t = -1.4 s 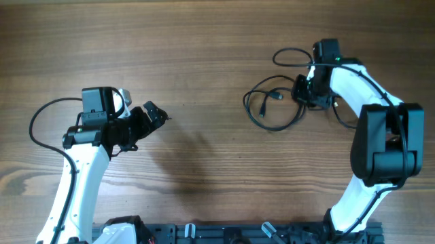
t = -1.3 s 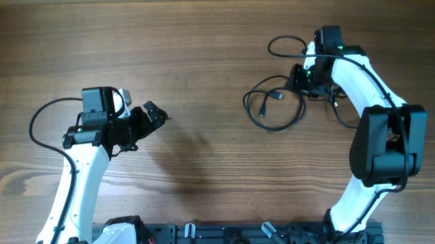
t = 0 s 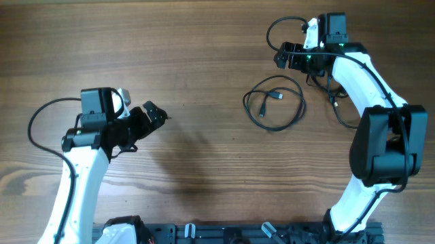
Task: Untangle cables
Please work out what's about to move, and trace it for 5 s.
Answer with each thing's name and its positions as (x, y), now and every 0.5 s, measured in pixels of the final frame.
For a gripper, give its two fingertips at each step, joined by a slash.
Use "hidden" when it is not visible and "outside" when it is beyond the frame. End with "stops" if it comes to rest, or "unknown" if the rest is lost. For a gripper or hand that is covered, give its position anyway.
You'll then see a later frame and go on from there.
robot's left gripper: (141, 131)/(165, 114) (115, 130)/(146, 123) (98, 119)/(133, 124) (106, 122)/(137, 120) (113, 130)/(148, 128) stops
robot's right gripper: (275, 58)/(301, 64) (275, 58)/(301, 64) (275, 58)/(301, 64) (275, 58)/(301, 64) (275, 58)/(301, 64) (275, 58)/(301, 64) (277, 43)/(305, 48) (334, 32)/(380, 21) (367, 132)/(421, 119) (362, 148)/(417, 130) (315, 122)/(352, 116)

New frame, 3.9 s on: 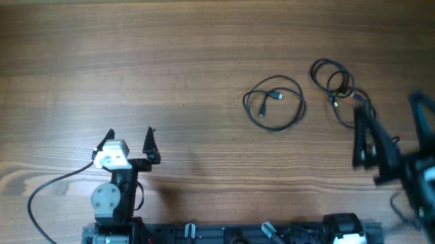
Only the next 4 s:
robot's right gripper: (362, 109)/(414, 96) (364, 150)/(419, 132) (320, 123)/(360, 114) (312, 125)/(347, 124) stops

